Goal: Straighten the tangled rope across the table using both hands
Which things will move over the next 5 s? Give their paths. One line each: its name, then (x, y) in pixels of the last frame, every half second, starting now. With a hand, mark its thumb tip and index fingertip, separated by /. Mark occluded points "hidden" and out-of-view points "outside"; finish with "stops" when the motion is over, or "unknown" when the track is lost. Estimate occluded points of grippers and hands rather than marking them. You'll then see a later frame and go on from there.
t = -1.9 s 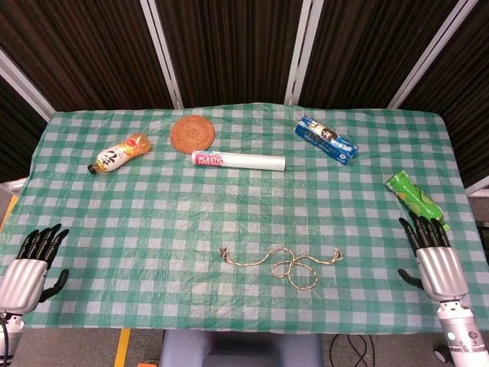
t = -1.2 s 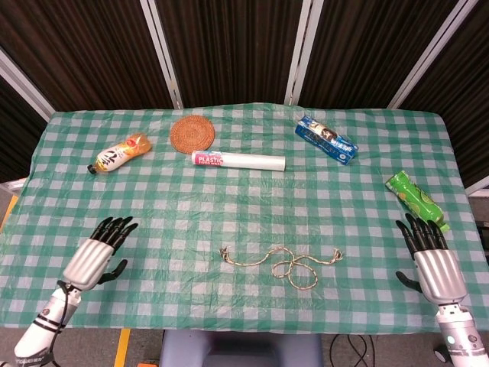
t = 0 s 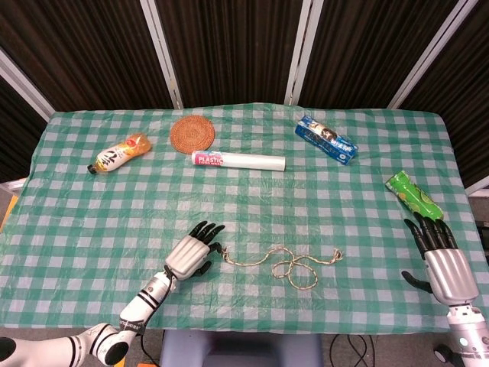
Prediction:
beige twisted rope: (286, 264) (286, 264) (286, 264) (286, 264) (286, 264) (285, 264) (283, 264) (280, 264) (275, 265) stops
left robot hand: (210, 262)/(220, 252) (218, 260)/(225, 252) (224, 260)/(230, 254) (225, 261)/(231, 256) (224, 261)/(228, 257) (222, 259)/(226, 256) (220, 259)/(223, 255) (208, 260)/(211, 257) (197, 259)/(199, 255) (192, 256)/(194, 253) (191, 255)/(194, 252)
right robot hand: (403, 272)/(405, 219) (403, 271)/(405, 219) (403, 272)/(404, 219) (405, 271)/(407, 219) (403, 271)/(405, 219) (403, 271)/(404, 219) (398, 271)/(399, 219) (357, 260)/(351, 230) (337, 259)/(327, 241) (334, 259)/(328, 248) (331, 261)/(326, 255)

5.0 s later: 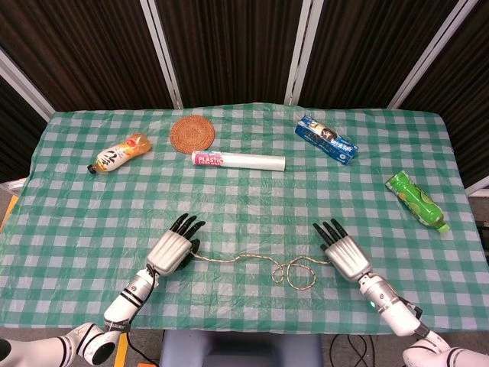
beige twisted rope: (273, 265) (272, 265) (271, 263) (268, 259) (267, 248) (265, 242) (261, 244) stops
left robot hand: (191, 255)/(194, 252) (190, 254)/(193, 251) (184, 251)/(186, 248) (164, 243)/(167, 240) (144, 238)/(147, 235) (128, 237)/(131, 234) (124, 238)/(126, 235) (122, 238)/(125, 235) (123, 239)/(126, 232) (122, 239)/(129, 214) (113, 241)/(121, 207)
right robot hand: (331, 261)/(326, 255) (332, 261)/(329, 256) (337, 258)/(334, 254) (364, 248)/(361, 244) (390, 243)/(388, 239) (401, 242)/(399, 239) (399, 246)/(397, 242) (399, 246)/(397, 243) (399, 248)/(396, 240) (401, 249)/(392, 223) (403, 252)/(393, 216)

